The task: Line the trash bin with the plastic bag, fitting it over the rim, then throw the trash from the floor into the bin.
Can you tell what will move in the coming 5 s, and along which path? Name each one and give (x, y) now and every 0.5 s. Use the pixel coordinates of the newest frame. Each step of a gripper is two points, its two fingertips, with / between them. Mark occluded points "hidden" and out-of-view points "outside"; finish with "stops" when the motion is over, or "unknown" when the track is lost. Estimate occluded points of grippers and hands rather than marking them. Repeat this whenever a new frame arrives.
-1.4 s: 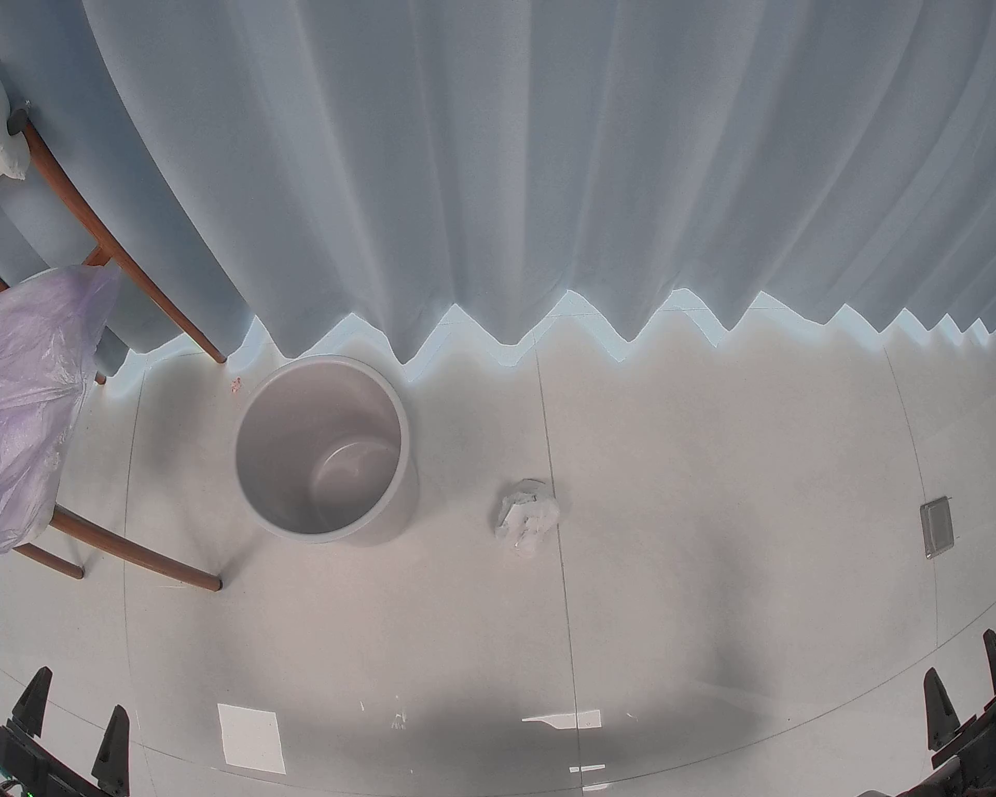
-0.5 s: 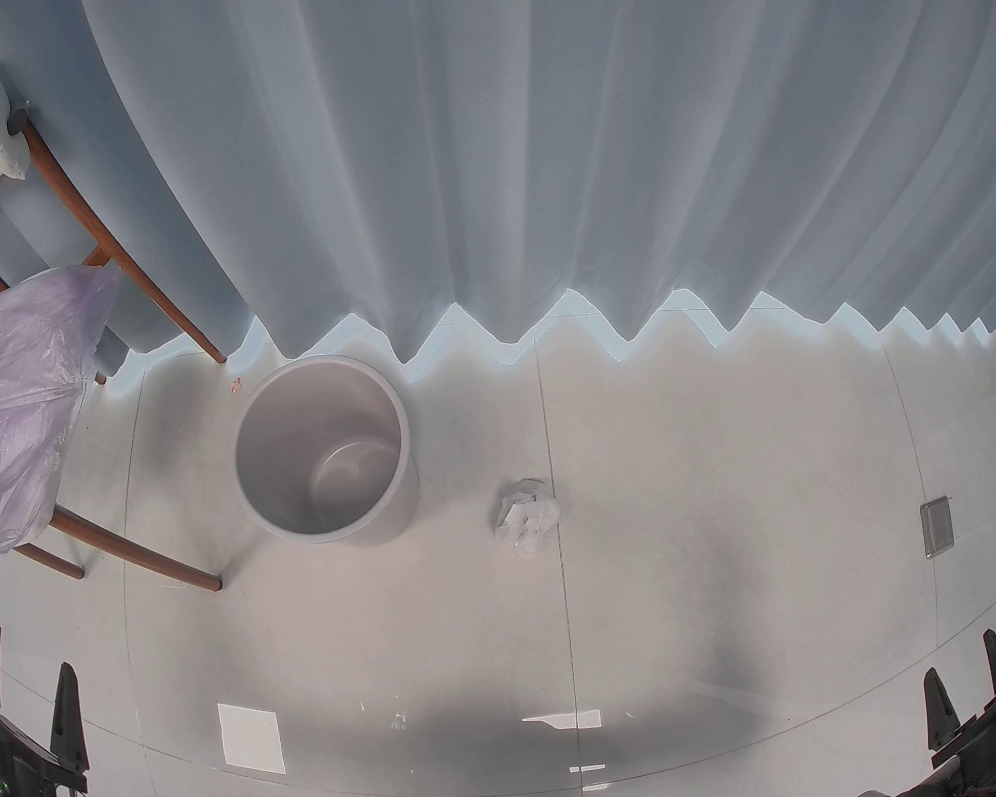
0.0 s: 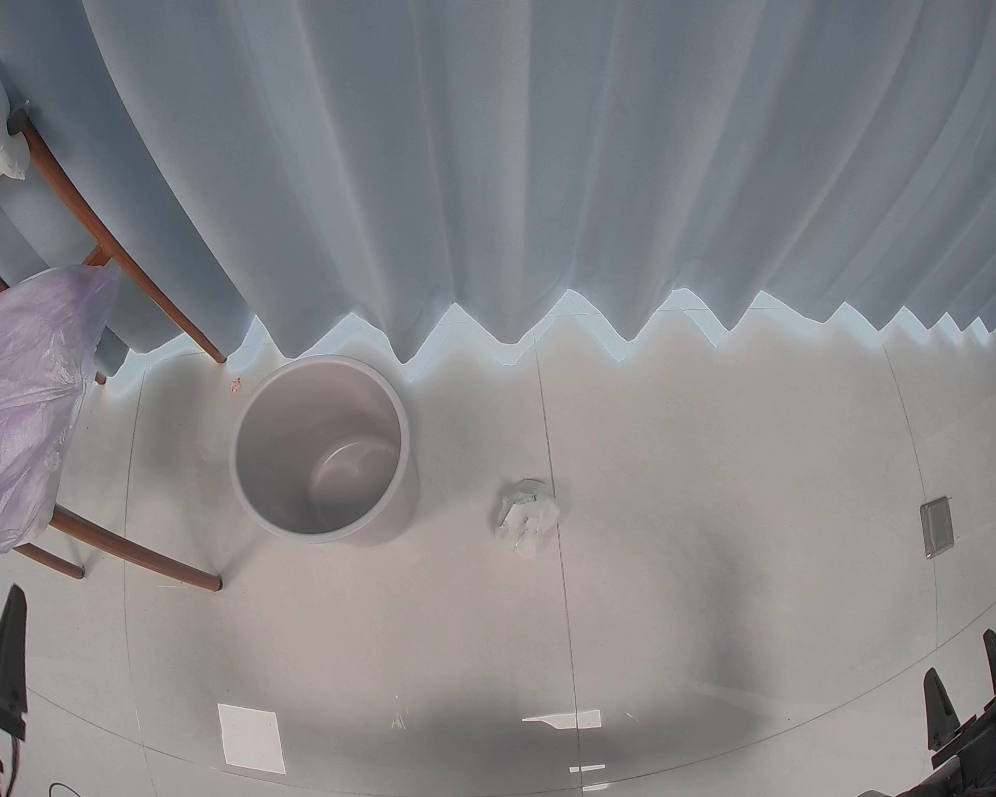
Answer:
purple plastic bag: (34, 392) (34, 392) (34, 392) (34, 392) (34, 392) (34, 392) (48, 392) (89, 417) (135, 428) (142, 434) (168, 442)
robot's left gripper: outside/(18, 592) outside/(48, 485) outside/(65, 467) (39, 386)/(102, 438) (42, 386)/(103, 435) (53, 402)/(71, 415) (92, 401)/(95, 402) (148, 399)/(151, 399) (208, 410)/(211, 411) (216, 404)/(218, 404) (240, 415)/(242, 415)

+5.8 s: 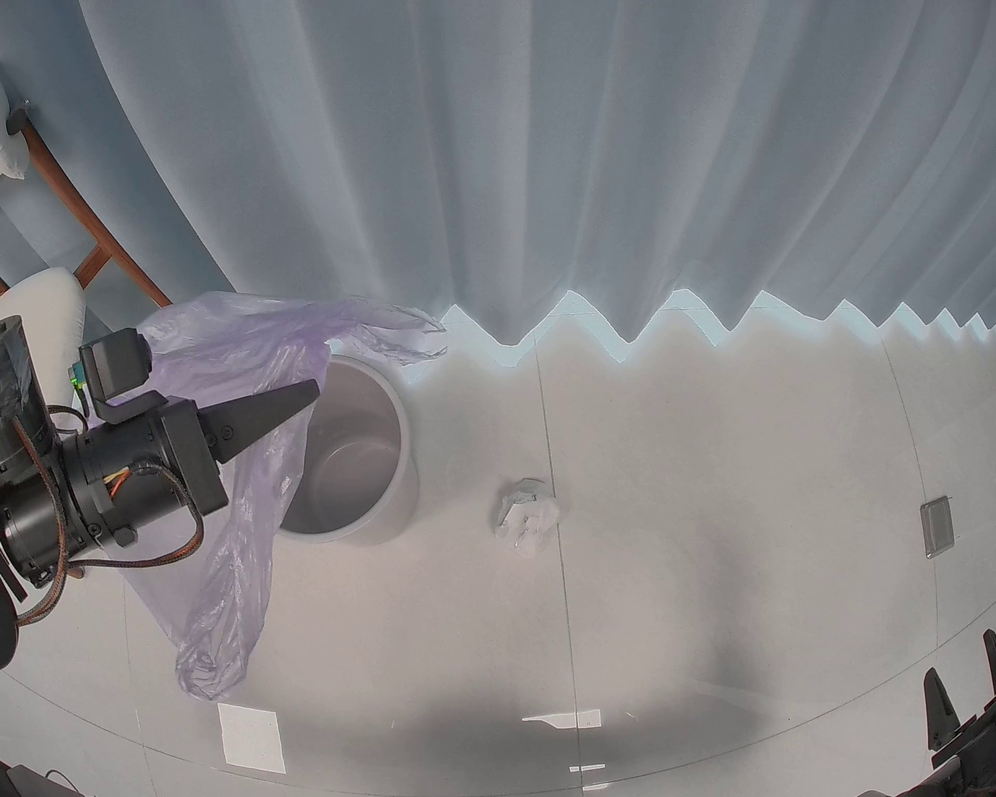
purple plastic bag: (227, 442) (306, 415) (347, 407) (354, 408) (356, 412) (340, 402) (300, 375) (270, 364) (249, 352) (246, 347) (256, 350)
robot's left gripper: (310, 390)/(312, 390) (319, 338)/(321, 337) (339, 324)/(341, 322) (340, 296)/(341, 294) (346, 295)/(348, 293) (299, 284)/(301, 283) (217, 272)/(220, 271) (165, 261)/(167, 260) (153, 264)/(156, 263) (140, 253)/(143, 252) (174, 300)/(176, 299)

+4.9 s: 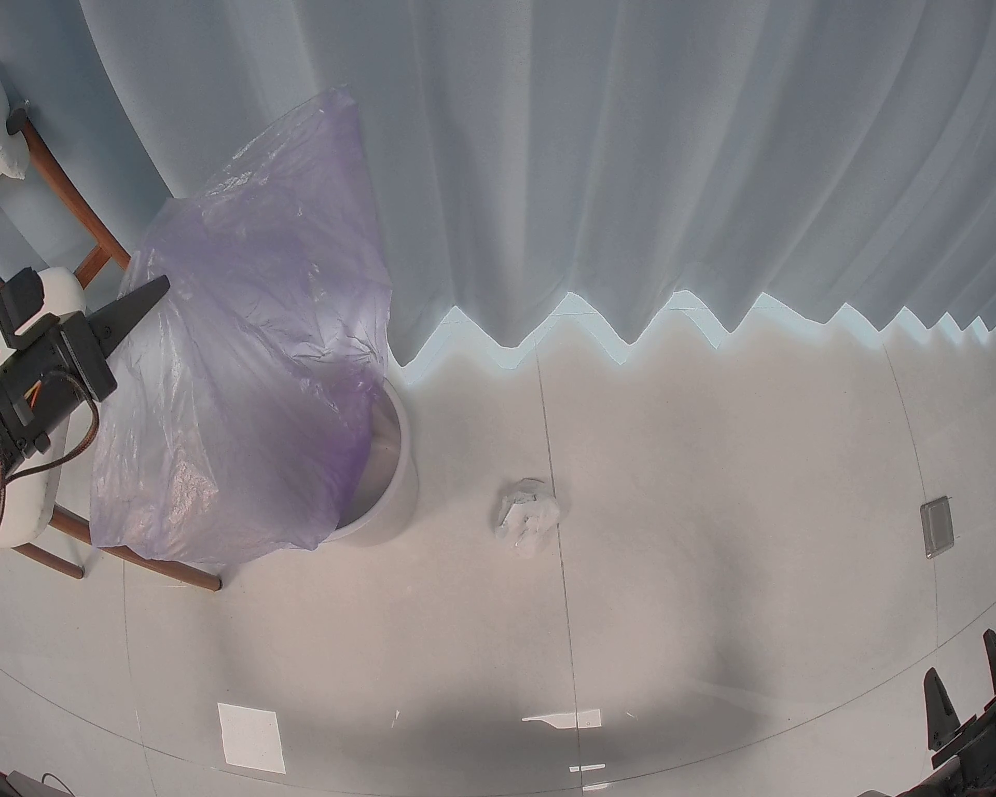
purple plastic bag: (251, 349) (262, 359) (265, 370) (266, 374) (266, 375) (266, 373) (267, 372) (269, 375) (274, 385) (302, 388) (335, 390)
robot's left gripper: (161, 285)/(164, 284) (191, 316)/(193, 315) (206, 331)/(208, 330) (216, 339)/(218, 339) (217, 339)/(219, 339) (216, 338)/(218, 338) (215, 334)/(218, 335) (221, 337)/(224, 337) (242, 381)/(244, 382) (251, 385)/(253, 386) (280, 378)/(282, 378)
robot's right gripper: (932, 673)/(985, 638) (932, 673)/(985, 638) (932, 673)/(985, 638) (932, 673)/(985, 638) (932, 673)/(985, 638) (936, 668)/(990, 632) (945, 660)/(994, 627) (974, 638)/outside (941, 642)/(934, 622) (892, 658)/(889, 642) (795, 697)/(796, 674)

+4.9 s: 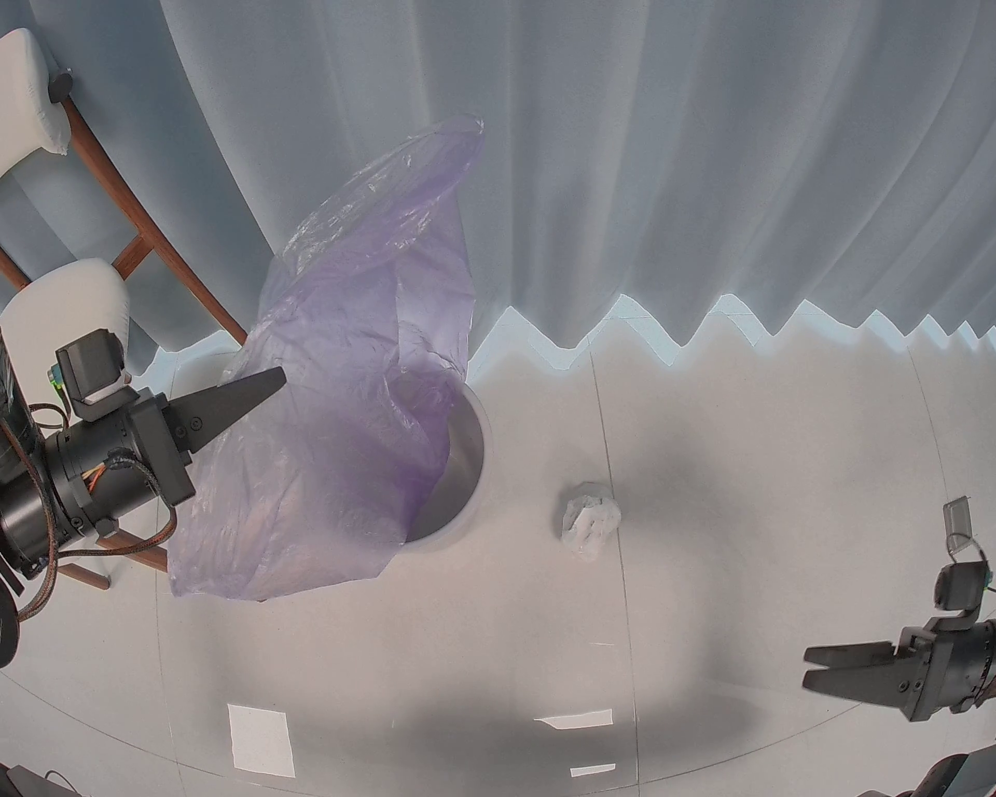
purple plastic bag: (335, 389) (339, 398) (332, 397) (328, 395) (329, 396) (329, 399) (328, 405) (335, 411) (359, 411) (372, 416) (375, 413)
robot's left gripper: (276, 376)/(278, 377) (282, 400)/(284, 401) (284, 402)/(286, 403) (281, 400)/(283, 401) (282, 399)/(285, 400) (287, 398)/(290, 399) (284, 404)/(287, 405) (279, 416)/(281, 417) (325, 408)/(328, 409) (339, 436)/(342, 438) (345, 472)/(348, 475)
robot's right gripper: (811, 681)/(812, 658) (703, 766)/(719, 730) (606, 795)/(631, 745) (548, 783)/(584, 749) (519, 781)/(556, 746) (458, 753)/(499, 722) (395, 690)/(448, 672) (366, 683)/(430, 671) (344, 676)/(409, 664) (378, 582)/(382, 582) (393, 514)/(397, 515)

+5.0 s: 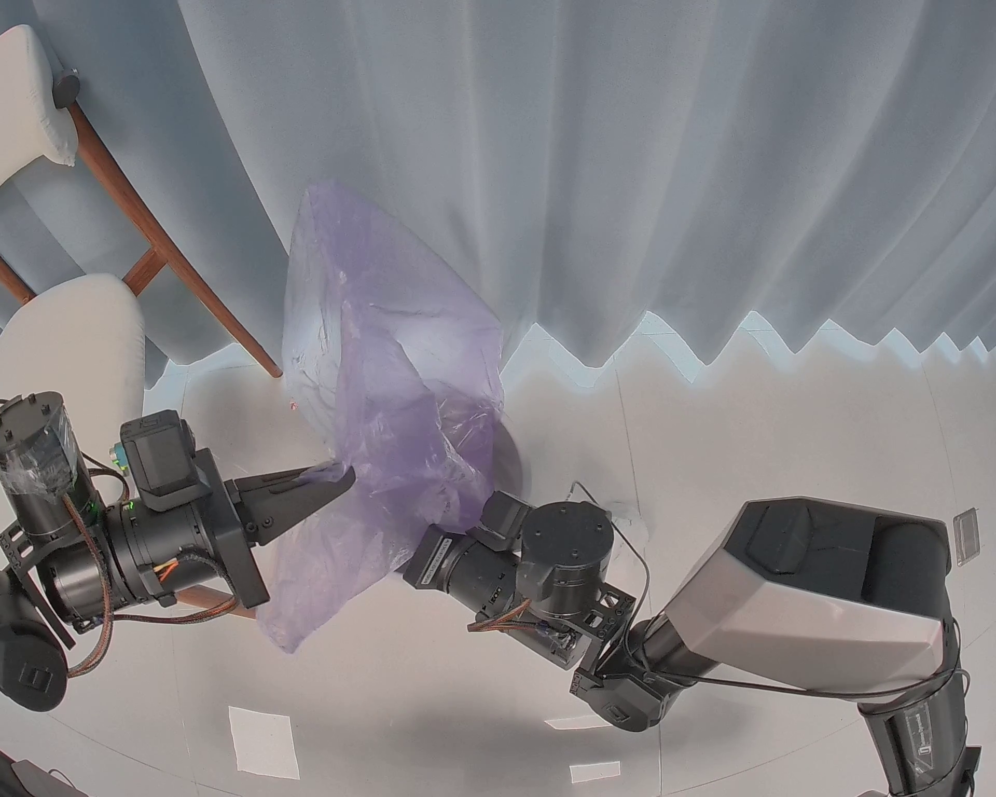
purple plastic bag: (375, 413) (361, 445) (359, 446) (357, 473) (367, 517) (363, 521) (377, 520) (374, 520) (369, 529) (372, 539) (370, 557)
robot's left gripper: (345, 472)/(348, 475) (343, 486)/(345, 489) (332, 477)/(335, 479) (311, 465)/(314, 467) (333, 495)/(336, 497) (360, 578)/(362, 582) (379, 624)/(382, 628) (387, 634)/(389, 638) (393, 626)/(396, 631) (396, 594)/(399, 597) (387, 572)/(391, 575)
robot's right gripper: (393, 514)/(397, 515) (414, 623)/(418, 623) (490, 692)/(494, 691) (538, 657)/(541, 656) (558, 546)/(562, 545) (473, 494)/(477, 494) (502, 450)/(505, 449) (505, 401)/(509, 401) (437, 492)/(441, 491) (474, 488)/(478, 488) (499, 638)/(503, 633)

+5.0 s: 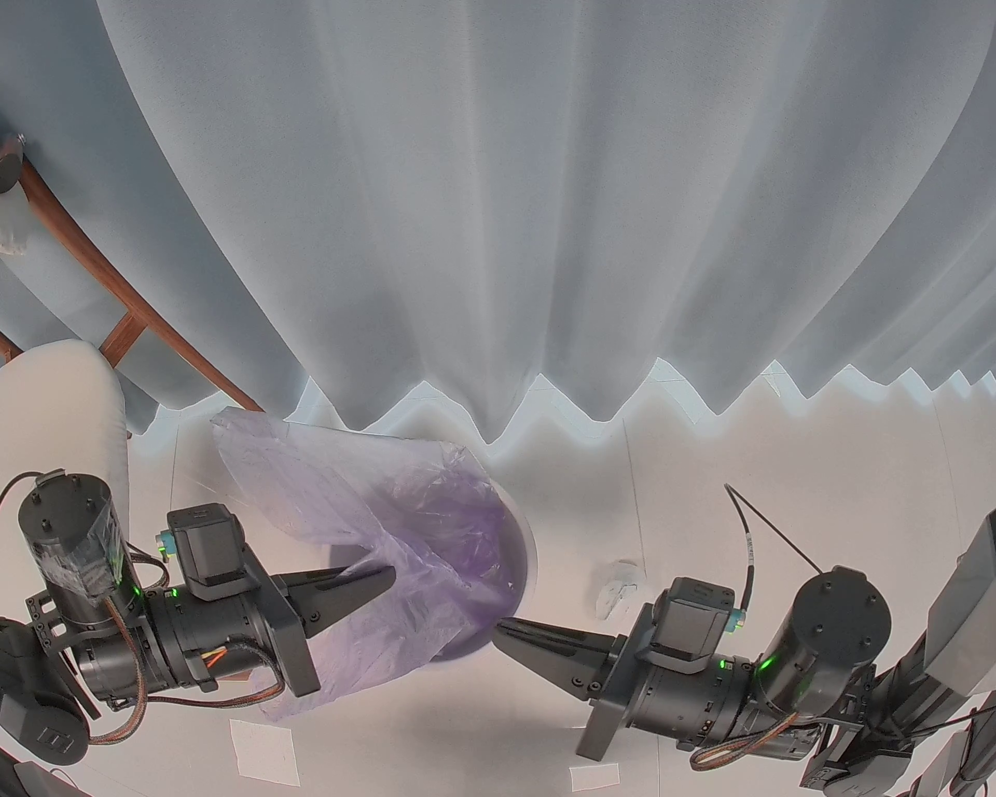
purple plastic bag: (370, 557) (375, 556) (388, 594) (400, 632) (395, 640) (391, 648) (400, 655) (413, 660) (411, 658) (417, 663) (426, 666)
robot's left gripper: (387, 572)/(391, 575) (387, 628)/(390, 632) (411, 731)/(414, 735) outside (467, 777)/(469, 782) (475, 775)/(477, 779) outside outside stops
robot's right gripper: (499, 638)/(503, 633) (451, 635)/(518, 603) (478, 581)/(569, 539) (477, 622)/(566, 569) (484, 608)/(574, 547) (488, 633)/(574, 557) (476, 663)/(559, 582) (459, 721)/(540, 625) (429, 763)/(503, 647) (395, 767)/(470, 654) (390, 735)/(471, 633)

